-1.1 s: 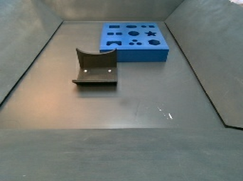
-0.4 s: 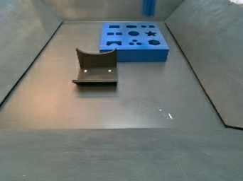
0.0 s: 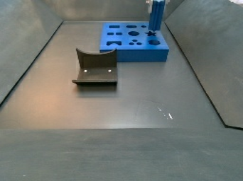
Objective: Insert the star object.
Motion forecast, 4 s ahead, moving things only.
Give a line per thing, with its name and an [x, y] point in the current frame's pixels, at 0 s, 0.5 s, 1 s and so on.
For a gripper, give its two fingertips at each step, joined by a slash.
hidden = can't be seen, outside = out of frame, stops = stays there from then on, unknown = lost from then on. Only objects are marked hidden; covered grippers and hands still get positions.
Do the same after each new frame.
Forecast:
blue star-shaped peg: [157, 15] [157, 20] [154, 20] [152, 20] [151, 20] [149, 20] [149, 22] [149, 26] [149, 31]
robot gripper: [150, 12]/[164, 12] [150, 17]/[165, 17] [147, 17]/[162, 17] [145, 16]/[160, 17] [143, 16]/[158, 17] [142, 16]/[157, 18] [142, 19]/[156, 20] [141, 23]/[156, 24] [142, 29]/[156, 31]

